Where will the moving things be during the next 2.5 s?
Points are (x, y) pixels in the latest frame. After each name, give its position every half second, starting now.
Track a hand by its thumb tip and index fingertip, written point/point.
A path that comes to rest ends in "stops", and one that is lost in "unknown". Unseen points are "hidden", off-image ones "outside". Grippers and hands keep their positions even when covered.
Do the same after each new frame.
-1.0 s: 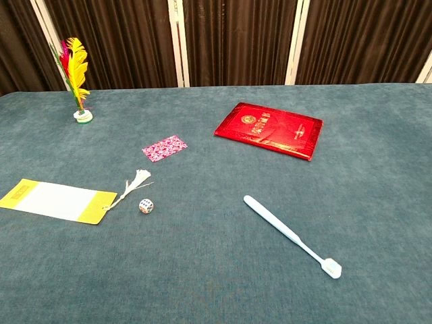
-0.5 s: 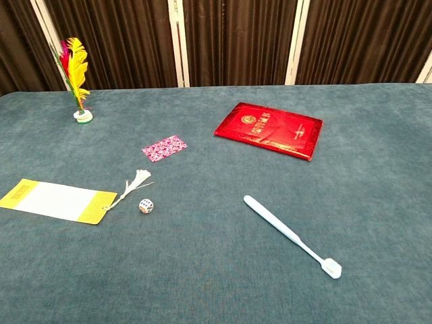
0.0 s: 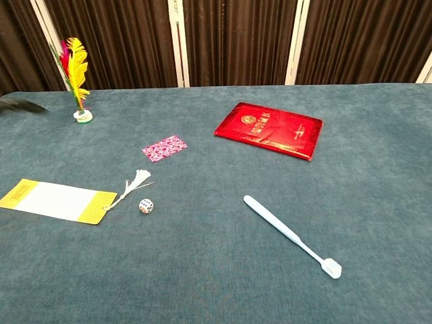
small white die: (146, 206) (146, 206) (146, 206) (145, 206) (142, 210) (142, 215)
robot hand: (0, 150)/(48, 111) (103, 209)/(144, 180) (106, 225)/(147, 197) (105, 236)/(146, 207) (84, 237)/(128, 207) (61, 232)/(107, 203)

